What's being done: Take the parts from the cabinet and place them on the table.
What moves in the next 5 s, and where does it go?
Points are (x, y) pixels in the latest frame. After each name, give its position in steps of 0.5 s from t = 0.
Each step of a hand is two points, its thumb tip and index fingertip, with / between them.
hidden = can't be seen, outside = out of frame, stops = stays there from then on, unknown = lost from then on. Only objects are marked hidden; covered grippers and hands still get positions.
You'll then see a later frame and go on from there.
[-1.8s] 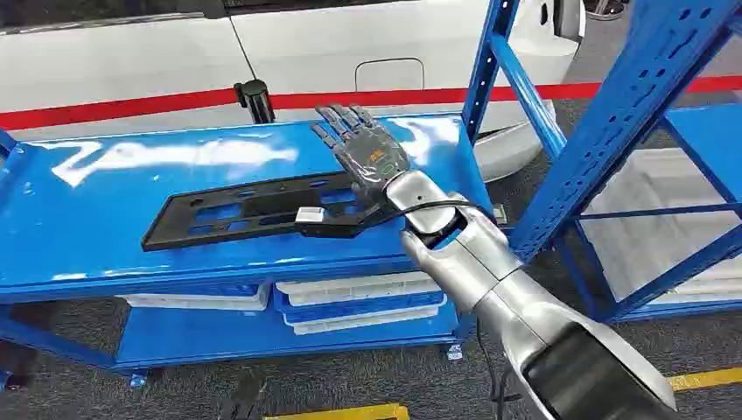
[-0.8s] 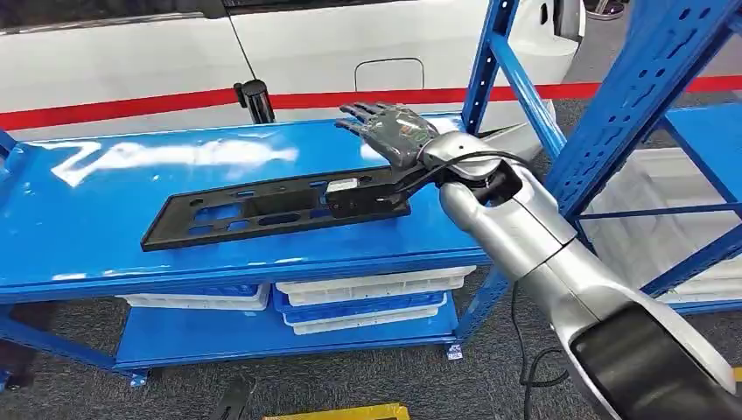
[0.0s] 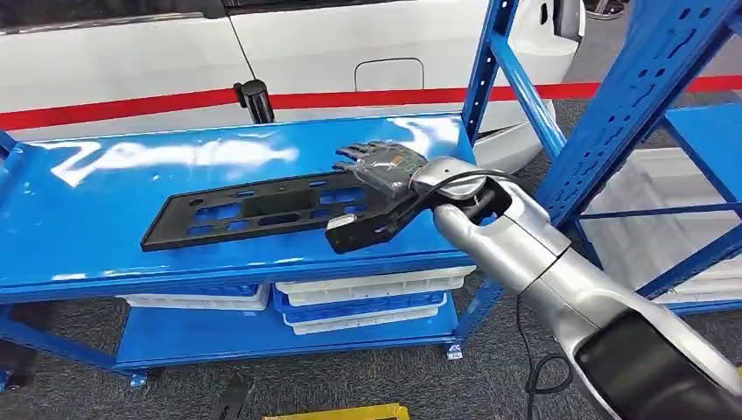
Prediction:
right robot hand: (358, 189)/(333, 166) (340, 215)/(313, 187) (330, 223)/(307, 202) (325, 229)/(298, 208) (319, 231)/(291, 209) (314, 224)/(289, 199) (314, 216)/(294, 189) (319, 207)/(306, 177) (331, 201)/(323, 170) (340, 196)/(333, 169) (348, 190)/(342, 167)

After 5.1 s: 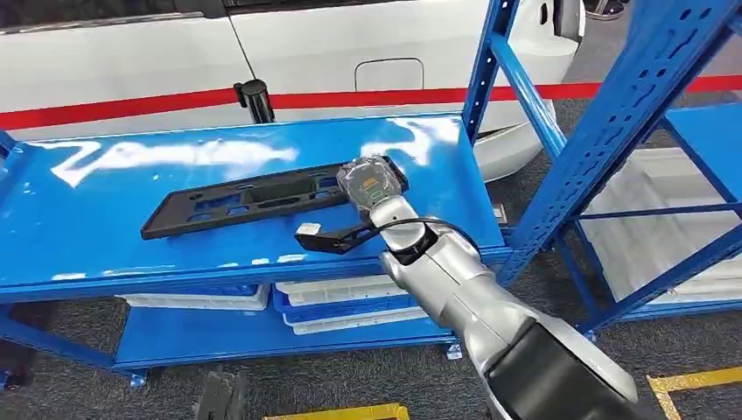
black license plate holder: (278, 196) (295, 202) (312, 208) (342, 227) (369, 236) (379, 237) (383, 231) (383, 227) (391, 228) (397, 220) (401, 214)
right robot hand: (350, 189)/(344, 167) (368, 164)/(362, 140) (387, 138)/(379, 114) (412, 137)/(403, 114) (439, 152)/(430, 132) (447, 153)/(438, 133) (456, 153)/(447, 132) (456, 149)/(447, 130) (467, 154)/(458, 134) (477, 147)/(469, 129) (483, 142)/(476, 124)

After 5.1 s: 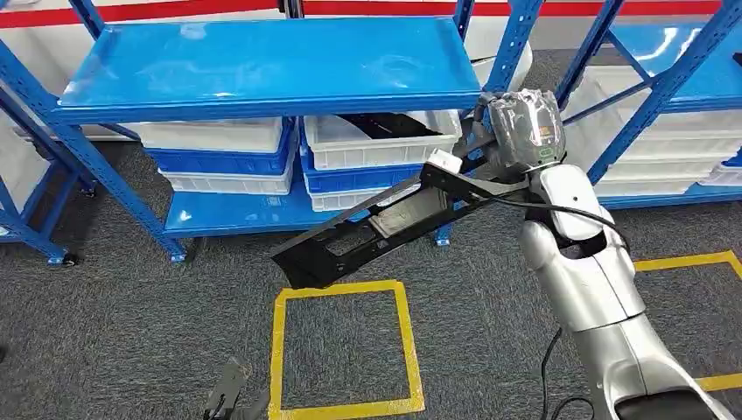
black license plate holder: (402, 213) (402, 212) (402, 210) (401, 210) (399, 209) (397, 209) (411, 218) (429, 230) (436, 230) (433, 231) (430, 219)
right robot hand: (485, 142)/(478, 123) (486, 139)/(478, 121) (487, 137)/(478, 120) (486, 137)/(477, 119) (485, 137)/(476, 119) (484, 137)/(475, 119) (498, 150)/(490, 132) (517, 166)/(509, 149) (528, 168)/(519, 151) (522, 165)/(513, 148) (522, 154)/(514, 136)
left robot hand: (267, 392)/(248, 388) (268, 390)/(249, 385) (269, 387)/(249, 382) (268, 387)/(248, 382) (266, 388)/(246, 383) (265, 390)/(245, 384) (266, 387)/(247, 381) (267, 384)/(250, 378) (268, 391)/(249, 385) (265, 399)/(246, 392) (262, 407)/(243, 399)

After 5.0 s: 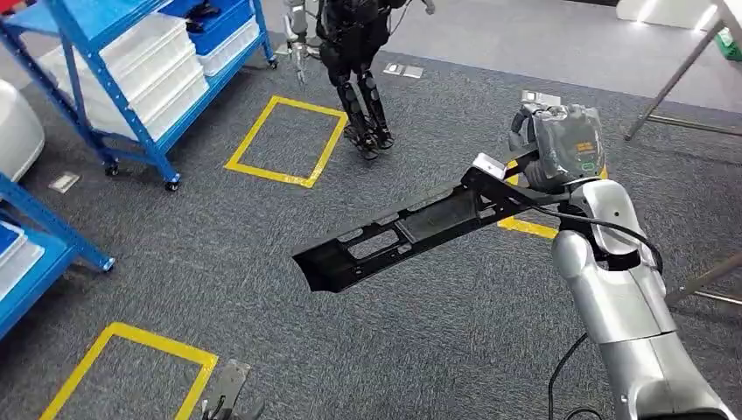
right robot hand: (522, 154)/(514, 136) (506, 149)/(496, 131) (504, 155)/(495, 138) (509, 158)/(500, 141) (508, 155)/(498, 139) (511, 155)/(501, 137) (508, 155)/(499, 137) (505, 155)/(496, 137) (504, 155)/(496, 138) (514, 158)/(506, 141) (518, 155)/(510, 137)

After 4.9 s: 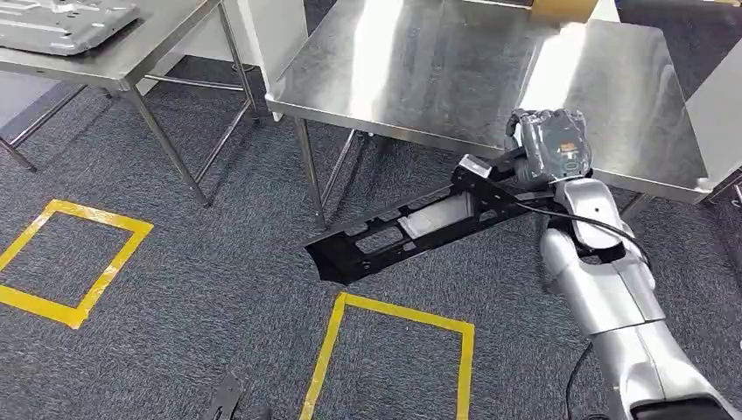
black license plate holder: (431, 216) (438, 213) (442, 211) (444, 208) (457, 191) (467, 195) (462, 199) (461, 200) (460, 201) (456, 199) (457, 195)
right robot hand: (517, 155)/(509, 137) (524, 155)/(516, 138) (527, 152)/(519, 135) (528, 147)/(520, 130) (541, 130)/(533, 113) (549, 136)/(541, 119) (541, 140)/(533, 123) (539, 142)/(531, 126) (536, 143)/(528, 127) (534, 141)/(526, 125) (534, 137)/(526, 120)

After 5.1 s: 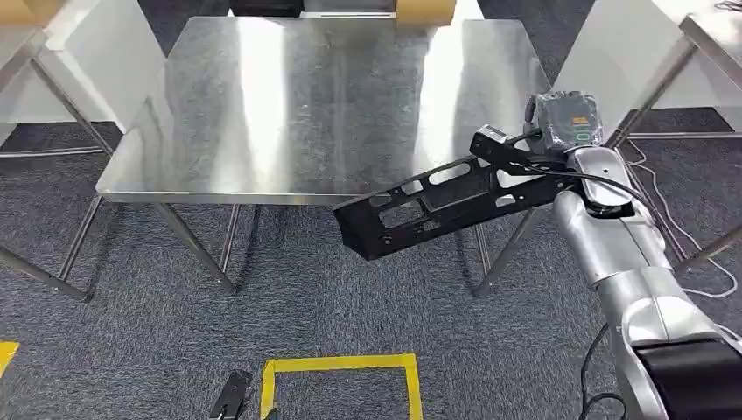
black license plate holder: (457, 194) (467, 188) (466, 190) (463, 190) (457, 165) (464, 169) (388, 218) (355, 238) (322, 258) (332, 229) (353, 188)
right robot hand: (534, 136)/(526, 119) (546, 129)/(538, 113) (541, 131)/(533, 115) (538, 131)/(530, 114) (537, 96)/(527, 79) (541, 101)/(533, 84) (444, 137)/(434, 118) (403, 145)/(391, 125) (362, 153)/(349, 131) (389, 131)/(378, 109) (434, 102)/(424, 81)

